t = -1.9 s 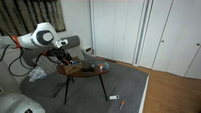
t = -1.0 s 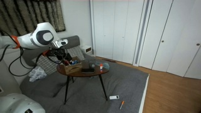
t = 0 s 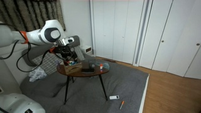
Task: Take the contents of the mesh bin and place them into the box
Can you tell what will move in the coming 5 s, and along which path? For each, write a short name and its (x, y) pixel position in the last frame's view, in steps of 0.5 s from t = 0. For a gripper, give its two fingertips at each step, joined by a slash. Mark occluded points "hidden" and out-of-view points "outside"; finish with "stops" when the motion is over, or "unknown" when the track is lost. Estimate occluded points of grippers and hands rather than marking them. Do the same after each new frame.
black mesh bin: (90, 64) (90, 64) (90, 64) (90, 64) (90, 64) (90, 64) (90, 64) (90, 64) (90, 64) (89, 62) (88, 60)
small white ball: (93, 66) (93, 66) (93, 66) (93, 66) (93, 66) (93, 66) (93, 66) (93, 66) (93, 66) (92, 65) (90, 62)
gripper: (76, 62)/(69, 61) (83, 59)/(75, 59) (88, 57)/(81, 58) (90, 58)/(83, 58) (90, 58)/(83, 58) (90, 60)/(83, 60) (91, 61)/(86, 61) (91, 61)/(87, 61) (89, 62)/(87, 62) (89, 62)/(89, 62) (86, 58)/(86, 58)

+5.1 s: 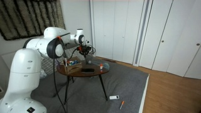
black mesh bin: (88, 59) (83, 53) (75, 50) (68, 52) (65, 53) (65, 53) (65, 53) (65, 54) (66, 56) hidden hidden
small white ball: (90, 62) (85, 56) (77, 53) (68, 55) (64, 57) hidden hidden hidden hidden hidden hidden
gripper: (86, 57)/(85, 57) (81, 51)/(81, 51) (72, 48)/(72, 48) (66, 48)/(65, 48) (64, 51)/(64, 50) (65, 51)/(64, 50) (67, 50)/(66, 50) (66, 51)/(66, 51) (66, 52)/(65, 52) (64, 51)/(64, 51) (64, 51)/(64, 51)

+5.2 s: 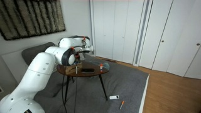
black mesh bin: hidden (66, 55) (66, 52) (71, 50) (82, 51) (88, 55) (90, 60) (90, 63) (88, 64) stops
gripper: (63, 52)/(63, 51) (63, 51)/(62, 50) (64, 49)/(64, 48) (71, 47)/(70, 47) (81, 47)/(81, 47) (88, 52)/(87, 52) (90, 57)/(89, 57) (89, 60)/(89, 60) (90, 60)/(89, 61) (87, 59)/(83, 59) (86, 54)/(79, 55)

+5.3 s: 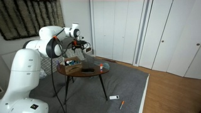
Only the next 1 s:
gripper: (82, 52)/(75, 53) (77, 47)/(70, 47) (70, 43)/(62, 42)

